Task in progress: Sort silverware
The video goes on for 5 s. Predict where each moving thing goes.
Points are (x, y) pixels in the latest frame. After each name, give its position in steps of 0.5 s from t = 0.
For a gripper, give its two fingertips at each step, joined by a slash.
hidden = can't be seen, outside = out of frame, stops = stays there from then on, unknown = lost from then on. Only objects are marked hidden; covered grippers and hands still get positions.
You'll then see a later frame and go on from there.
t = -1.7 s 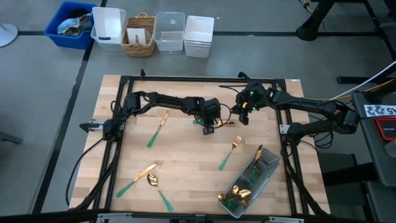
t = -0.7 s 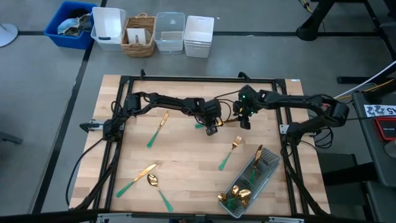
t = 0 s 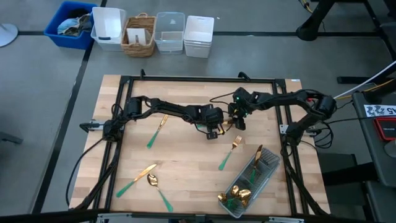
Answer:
robot's right gripper: (229, 122)/(229, 117) (229, 127)/(229, 122) (229, 128)/(229, 123) (229, 127)/(230, 125) (229, 128)/(230, 126) (228, 132)/(228, 130) stops

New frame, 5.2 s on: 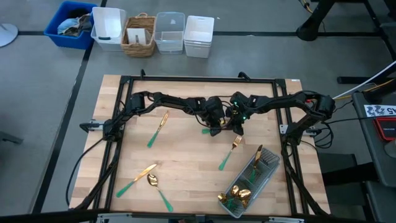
gold knife with green handle: (222, 129) (222, 129) (218, 127) (217, 127) (217, 129) (217, 124) (213, 124) (210, 125) stops
robot's left gripper: (219, 131)/(219, 131) (219, 132)/(219, 132) (218, 126)/(218, 126) (215, 126)/(215, 126) (215, 128)/(215, 128) (215, 123)/(215, 123) (212, 123)/(212, 123) (206, 125)/(206, 125) (206, 122)/(206, 126) (204, 123)/(204, 127) (204, 126)/(204, 127)
robot's right gripper: (226, 129)/(226, 127) (226, 129)/(226, 127) (229, 125)/(229, 123) (240, 117)/(241, 115) (243, 100)/(244, 98) (247, 116)/(248, 114) (244, 118)/(244, 116) (236, 114)/(237, 112) (232, 116)/(232, 114) (227, 118)/(228, 116) (226, 120)/(227, 118)

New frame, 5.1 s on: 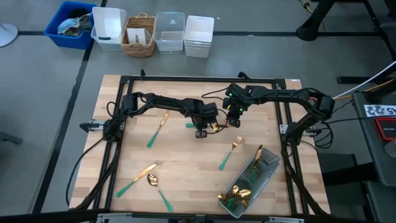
robot's left gripper: (204, 126)/(204, 127) (207, 123)/(207, 124) (209, 121)/(209, 121) (209, 121)/(209, 123) (209, 120)/(209, 124) (209, 124)/(209, 124) (209, 127)/(209, 128) (210, 126)/(210, 130) (210, 126)/(211, 128) (204, 128)/(205, 130) (202, 127)/(202, 129)
robot's right gripper: (226, 120)/(227, 117) (229, 116)/(230, 114) (229, 121)/(229, 119) (229, 121)/(229, 119) (230, 121)/(230, 119) (230, 121)/(230, 119) (231, 120)/(231, 118) (238, 116)/(238, 114) (243, 114)/(243, 111) (247, 106)/(247, 104) (251, 100)/(252, 97)

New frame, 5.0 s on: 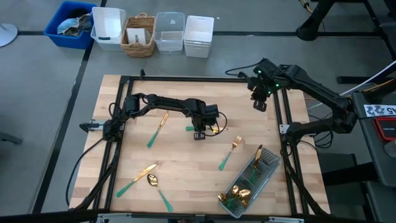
robot's left gripper: (202, 127)/(202, 129) (201, 123)/(202, 126) (197, 122)/(197, 125) (210, 124)/(210, 128) (206, 126)/(206, 132) stops
robot's right gripper: (251, 100)/(252, 97) (251, 100)/(251, 98) (256, 110)/(257, 108) (240, 113)/(240, 111) (229, 123)/(229, 118) (223, 127)/(223, 121) (224, 127)/(223, 121) (223, 129)/(223, 123) (221, 128)/(221, 123) (221, 130)/(221, 124) (221, 133)/(221, 128)

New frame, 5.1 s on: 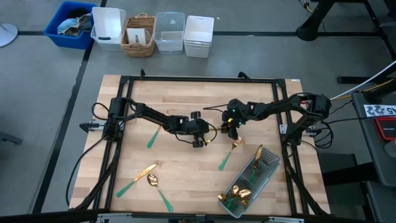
gold knife with green handle: (207, 129) (207, 129) (207, 129) (207, 129) (207, 130) (206, 130) (206, 130) (207, 124) (209, 123) (212, 121) (215, 119)
robot's left gripper: (206, 129)/(206, 130) (206, 128)/(206, 130) (206, 128)/(207, 130) (206, 128)/(207, 130) (207, 128)/(207, 130) (207, 128)/(207, 130) (208, 129)/(208, 130) (199, 127)/(199, 129) (201, 128)/(201, 130) (203, 142)/(203, 144) (203, 140)/(203, 142)
robot's right gripper: (221, 133)/(222, 128) (222, 136)/(222, 131) (222, 137)/(222, 132) (221, 137)/(222, 133) (221, 136)/(221, 134) (221, 135)/(221, 135) (221, 133)/(221, 133) (226, 125)/(226, 125) (225, 122)/(225, 122) (234, 120)/(234, 120) (239, 118)/(239, 118)

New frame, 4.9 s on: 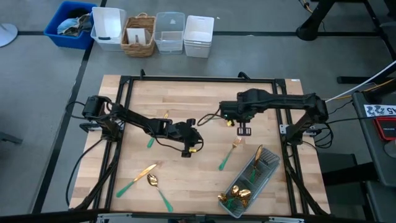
gold knife with green handle: (215, 118) (218, 121) (218, 123) (218, 123) (218, 123) (218, 123) (219, 117) (220, 108) (221, 105) (220, 109) (220, 114)
robot's left gripper: (203, 141)/(203, 142) (213, 141)/(212, 143) (222, 129)/(222, 131) (231, 120)/(231, 127) (230, 117)/(230, 124) (229, 121)/(229, 122) (229, 122)/(229, 122) (228, 113)/(228, 113) (229, 94)/(229, 94) (229, 92)/(229, 92) (228, 111)/(228, 111)
robot's right gripper: (241, 117)/(241, 117) (240, 121)/(240, 121) (239, 123)/(239, 123) (237, 124)/(237, 124) (236, 124)/(236, 124) (235, 124)/(235, 124) (234, 125)/(234, 123) (242, 114)/(242, 112) (245, 115)/(246, 113) (221, 133)/(221, 131) (214, 124)/(214, 122)

